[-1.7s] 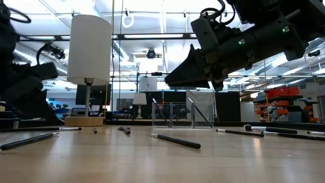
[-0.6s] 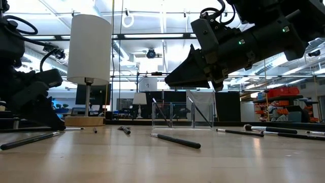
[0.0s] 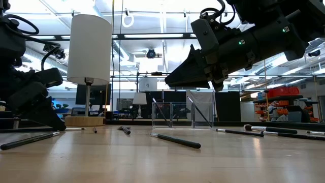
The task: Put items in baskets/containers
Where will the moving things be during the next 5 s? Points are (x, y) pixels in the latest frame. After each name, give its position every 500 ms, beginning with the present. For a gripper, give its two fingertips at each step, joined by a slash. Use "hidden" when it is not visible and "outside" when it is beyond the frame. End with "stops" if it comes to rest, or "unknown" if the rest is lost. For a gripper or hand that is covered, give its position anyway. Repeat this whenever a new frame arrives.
long black makeup brush: (49, 129) (49, 129) (50, 129) (50, 129) (51, 129) (62, 129) (84, 127) stops
robot's left gripper: (62, 130)/(62, 130) (66, 126)/(65, 127) (64, 129)/(64, 131) (61, 135)/(61, 135) (64, 133)/(64, 133) (70, 123)/(70, 123) (77, 114)/(77, 114) (67, 120)/(72, 123) (75, 116)/(78, 119) (75, 120)/(80, 122) (71, 127)/(75, 128)

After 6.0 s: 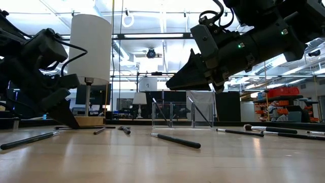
thin black makeup brush: (100, 131) (109, 131) (112, 131) stops
robot's left gripper: (69, 134)/(69, 134) (74, 129)/(74, 129) (72, 128)/(72, 128) (76, 120)/(77, 120) (78, 116)/(80, 117) (78, 124)/(80, 126) (76, 134)/(77, 136) (74, 136)/(74, 137) (74, 137)/(74, 137) (74, 134)/(74, 134) (75, 130)/(75, 130)

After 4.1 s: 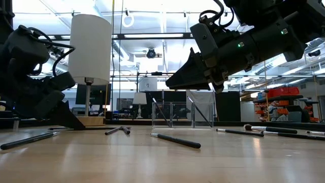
long black makeup brush: (82, 129) (79, 129) (79, 127) (82, 123) (95, 109) (108, 94) (118, 83) (118, 83) (126, 88) (141, 80) (162, 40)
robot's left gripper: (74, 136)/(74, 136) (74, 133)/(74, 133) (76, 130)/(76, 130) (79, 125)/(79, 125) (94, 105)/(94, 105) (113, 80)/(113, 80) (117, 82)/(117, 82) (117, 83)/(117, 82) (119, 81)/(119, 81) (122, 32)/(120, 24) (118, 37)/(114, 28)
robot's right gripper: (167, 85)/(170, 87) (167, 85)/(170, 87) (167, 85)/(170, 87) (167, 85)/(170, 87) (151, 71)/(155, 73) (143, 71)/(146, 69) (124, 89)/(128, 84) (123, 88)/(125, 85) (123, 88)/(123, 88) (136, 90)/(136, 90) (165, 36)/(165, 36)

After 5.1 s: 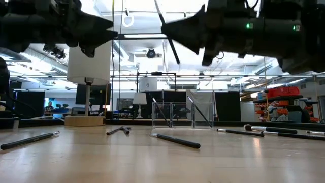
long black makeup brush: (167, 30) (160, 11) (160, 11) (160, 11) (164, 15) (172, 29) (181, 60) (181, 90) (182, 102) (182, 104) (181, 107)
robot's left gripper: (118, 33)/(113, 24) (146, 13)/(143, 2) outside outside outside (161, 8)/(161, 7) (181, 43)/(181, 43) (181, 80)/(181, 80) (182, 89)/(183, 88) (180, 91)/(181, 91) (178, 85)/(182, 82)
robot's right gripper: (163, 28)/(163, 28) (156, 7)/(156, 8) (156, 7)/(156, 7) (156, 7)/(156, 8) (154, 12)/(155, 14) (191, 36)/(197, 44) (212, 32)/(215, 42) (211, 29)/(213, 38) stops

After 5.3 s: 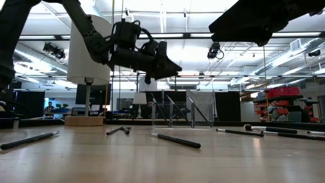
black brush with silver ferrule: (240, 133) (240, 133) (240, 133) (240, 133) (240, 133) (240, 133) (242, 132) (242, 130) (234, 117) (226, 104) (208, 52)
robot's left gripper: (178, 72)/(182, 68) (156, 52)/(158, 50) (110, 67)/(108, 66) (90, 88)/(89, 88) (98, 100)/(98, 100) (98, 100)/(98, 100) (98, 99)/(99, 99) (99, 99)/(99, 99) (99, 98)/(99, 98) (110, 81)/(110, 81) (150, 56)/(150, 50)
robot's right gripper: (211, 29)/(213, 38) (211, 31)/(214, 40) (203, 42)/(207, 50) (167, 72)/(175, 83) (165, 96)/(179, 97) (224, 118)/(236, 115) (218, 132)/(228, 132) (234, 140)/(235, 140) (227, 134)/(227, 134) (212, 101)/(212, 101) (193, 44)/(193, 45)

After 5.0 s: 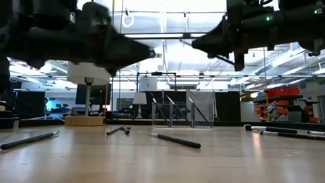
black brush with silver ferrule: (208, 52) (194, 35) (194, 34) (192, 34) (186, 65) (185, 71) (185, 70) (190, 77) (196, 87) (202, 97) (206, 105)
robot's left gripper: (150, 56)/(150, 50) (180, 33)/(180, 17) (180, 21)/(180, 16) (179, 17)/(179, 16) (185, 51)/(185, 51) (187, 45)/(187, 44) (186, 46)/(187, 45) (155, 52)/(155, 48) (145, 69)/(145, 64) (135, 75)/(136, 69) (135, 74)/(136, 67)
robot's right gripper: (193, 44)/(193, 45) (182, 25)/(182, 26) (182, 25)/(182, 25) (190, 22)/(191, 26) (212, 39)/(214, 49) (182, 56)/(188, 61) (174, 58)/(175, 58) (189, 64)/(190, 64) (189, 60)/(190, 60) (194, 88)/(194, 88) (196, 97)/(196, 97)

